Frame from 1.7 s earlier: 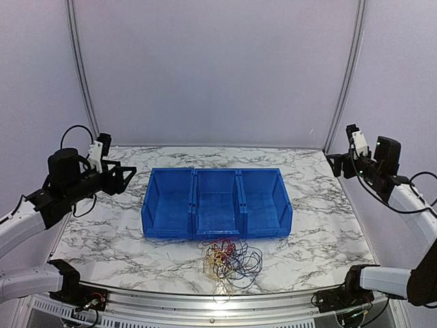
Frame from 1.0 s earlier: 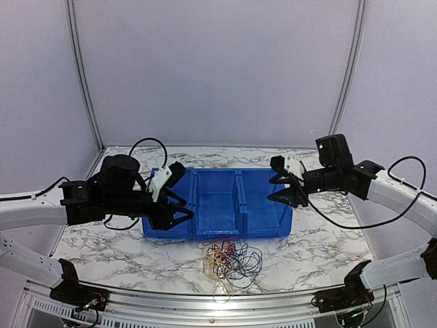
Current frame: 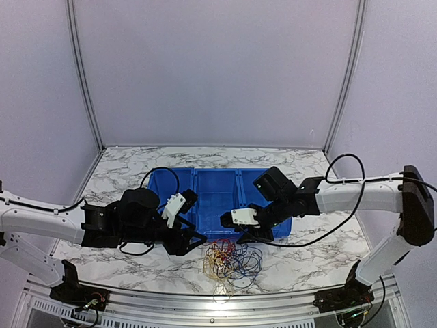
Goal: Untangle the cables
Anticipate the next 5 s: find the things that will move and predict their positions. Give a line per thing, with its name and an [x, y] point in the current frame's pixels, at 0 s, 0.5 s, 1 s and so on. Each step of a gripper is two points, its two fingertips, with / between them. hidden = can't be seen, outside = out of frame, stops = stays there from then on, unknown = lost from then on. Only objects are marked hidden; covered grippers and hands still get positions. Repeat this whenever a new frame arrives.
red cable: [221, 250] [221, 248] [221, 246] [227, 233] [239, 214] [245, 206] [241, 217] [238, 228] [235, 226] [217, 232] [212, 229]
red cable: [223, 254] [222, 254] [221, 253] [225, 252] [230, 252] [234, 252] [234, 253] [234, 254] [234, 254] [226, 255] [223, 255]
blue cable: [240, 263] [240, 263] [239, 263] [241, 265] [245, 268] [248, 270] [247, 269] [247, 269] [247, 269] [242, 267] [240, 266]
robot's left gripper: [194, 228]/[206, 240] [190, 230]/[202, 242] [192, 224]/[206, 238] [215, 234]/[222, 241] [227, 244]/[230, 247] [225, 247]/[228, 250] [203, 219]/[214, 233] [220, 214]/[233, 225] [225, 220]/[225, 221] [202, 193]/[202, 193] [193, 189]/[193, 189]
robot's right gripper: [238, 243]/[236, 232] [230, 236]/[230, 233] [222, 225]/[222, 225] [221, 208]/[221, 208] [251, 126]/[251, 126] [277, 88]/[277, 88] [254, 163]/[254, 163] [255, 155]/[255, 155] [257, 167]/[256, 164] [246, 235]/[242, 215] [226, 250]/[223, 235]

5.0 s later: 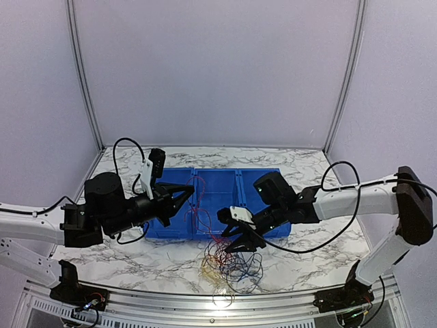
red cable: [212, 228] [183, 170] [164, 136] [176, 189] [176, 191] [179, 190] [170, 179] [146, 152] [126, 144] [132, 159] [134, 151]
robot's left gripper: [192, 188]/[192, 188] [179, 141]/[179, 141] [136, 68]/[137, 68] [164, 140]/[164, 140] [167, 141]/[167, 141] [177, 143]/[177, 143] [150, 103]/[151, 103] [95, 65]/[95, 65] [41, 28]/[41, 28] [92, 74]/[92, 74] [97, 77]/[97, 77]
robot's right gripper: [226, 251]/[223, 237] [225, 255]/[224, 254] [226, 258]/[225, 255] [231, 243]/[227, 226] [214, 219]/[212, 196] [201, 214]/[199, 201] [211, 223]/[211, 223] [218, 214]/[218, 214] [217, 217]/[217, 217] [217, 212]/[217, 212] [181, 171]/[181, 171]

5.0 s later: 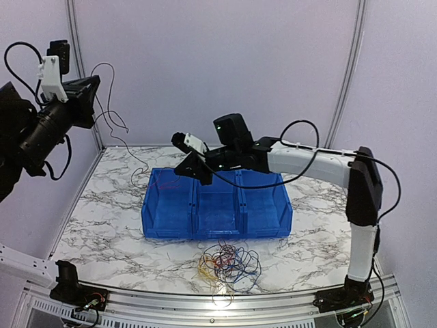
red cable: [132, 148] [156, 165] [169, 185] [173, 196] [174, 199] [174, 200] hidden [174, 200] [174, 200] hidden hidden
red cable: [223, 256] [223, 256] [223, 256] [223, 256] [223, 256] [223, 256] [223, 256] [223, 256] [223, 256] [226, 250] [225, 244]
robot's left gripper: [100, 79]/[100, 79] [147, 105]/[147, 105] [158, 139]/[158, 139] [164, 169]/[165, 169] [166, 175]/[174, 175] [156, 159]/[170, 160] [195, 214]/[205, 222] [209, 250]/[218, 254] [224, 252]/[226, 253] [223, 224]/[223, 224] [220, 214]/[220, 214]
robot's right gripper: [177, 172]/[177, 172] [205, 179]/[209, 170] [264, 186]/[269, 173] [276, 179]/[282, 166] [275, 181]/[281, 168] [273, 185]/[278, 171] [263, 204]/[264, 190] [261, 207]/[263, 193] [261, 207]/[263, 193] [252, 208]/[251, 190] [233, 231]/[225, 211]

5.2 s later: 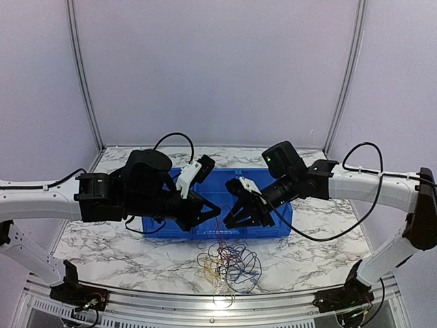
red cable: [225, 242] [224, 234] [225, 216] [247, 122] [244, 148] [247, 161] [230, 170] [216, 185] [215, 186] [213, 185] [163, 134]
yellow cable: [212, 275] [214, 275] [213, 274] [208, 271] stops
robot's left gripper: [219, 211]/[219, 211] [212, 210]/[219, 214] [231, 227]/[235, 229] [232, 243]/[234, 244] [229, 246]/[234, 248] [214, 218]/[223, 224] [190, 175]/[205, 187] [206, 160]/[219, 168] [208, 156]/[210, 157] [204, 153]/[205, 153] [144, 94]/[144, 94]
robot's right gripper: [227, 226]/[225, 222] [220, 203]/[220, 203] [221, 171]/[221, 171] [271, 65]/[271, 65] [260, 99]/[260, 99] [261, 117]/[261, 117] [238, 130]/[238, 130] [220, 151]/[220, 151] [219, 155]/[219, 155] [222, 166]/[222, 151] [260, 193]/[261, 177]

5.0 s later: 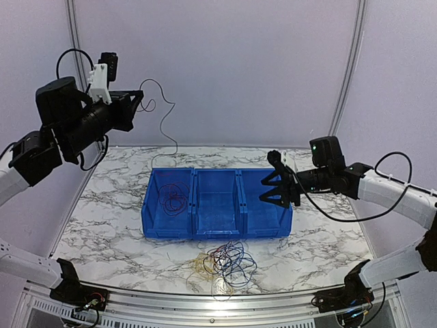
red cable: [158, 128] [166, 162] [149, 140] [141, 136] [133, 157] [116, 149] [132, 124] [168, 179] [170, 193] [171, 196] [171, 197]
robot's left gripper: [142, 94]/[142, 94] [159, 135]/[159, 135] [141, 104]/[141, 104] [134, 86]/[134, 86] [114, 116]/[114, 116] [93, 104]/[93, 104] [124, 85]/[124, 85] [158, 155]/[158, 155] [176, 177]/[176, 177] [171, 185]/[171, 185] [163, 186]/[170, 185]
robot's right gripper: [260, 197]/[263, 182] [264, 198]/[267, 183] [264, 197]/[267, 183] [264, 197]/[268, 182] [265, 196]/[269, 181] [265, 197]/[268, 182] [265, 197]/[268, 182] [265, 200]/[268, 184] [264, 201]/[268, 186] [264, 202]/[267, 187] [264, 206]/[267, 192]

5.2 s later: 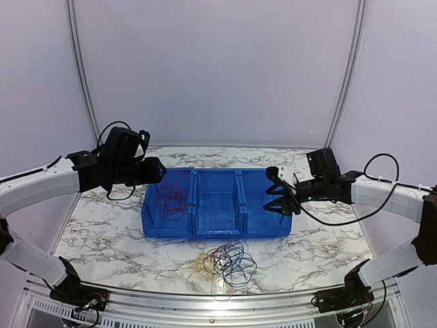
blue cable: [234, 263] [234, 263] [234, 263] [234, 263] [234, 263] [234, 263] [232, 261] [226, 251] [222, 245] stops
robot's left gripper: [153, 173]/[165, 171] [168, 185]/[180, 189] [193, 239]/[203, 250] [217, 246]/[223, 253] [219, 245]/[222, 249] [217, 248]/[221, 253] [218, 236]/[218, 236] [211, 200]/[211, 201] [204, 193]/[205, 193] [198, 202]/[208, 213] [228, 224]/[235, 232]
robot's right gripper: [264, 208]/[266, 193] [243, 228]/[241, 213] [236, 247]/[232, 232] [247, 226]/[245, 211] [247, 227]/[245, 212] [247, 227]/[245, 212] [245, 225]/[243, 210] [221, 209]/[216, 187] [215, 208]/[215, 207] [213, 199]/[213, 199] [217, 166]/[217, 166]

